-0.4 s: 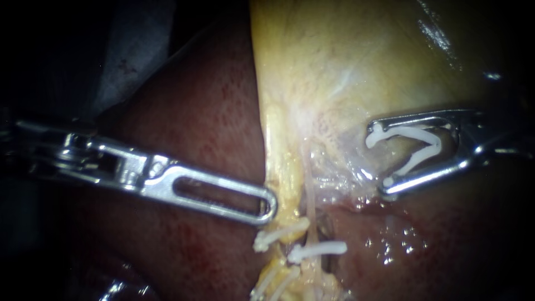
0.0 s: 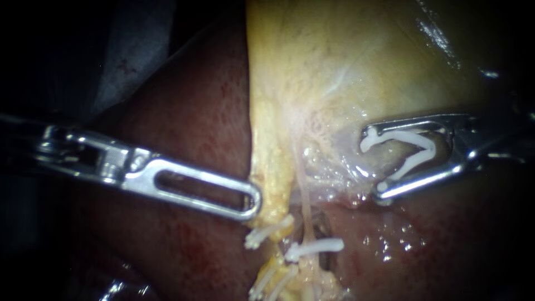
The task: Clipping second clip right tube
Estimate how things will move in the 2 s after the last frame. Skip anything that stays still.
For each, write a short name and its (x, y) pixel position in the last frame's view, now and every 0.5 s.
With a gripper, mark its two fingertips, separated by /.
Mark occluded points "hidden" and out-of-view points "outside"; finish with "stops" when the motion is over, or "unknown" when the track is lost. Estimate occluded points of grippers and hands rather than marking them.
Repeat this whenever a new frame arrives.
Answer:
white surgical clip: (400, 159) (370, 183) (349, 216) (325, 231) (308, 226)
yellow gallbladder duct with clips: (271, 214) (250, 210) stops
left gripper: (259, 203)/(255, 200) (231, 183)/(225, 181) (228, 181)/(222, 179) (230, 183)/(224, 181) (232, 185)/(226, 183)
right gripper: (363, 131)/(375, 199) (335, 161)/(343, 225) (318, 190)/(322, 253) (293, 206)/(298, 263) (278, 204)/(283, 258)

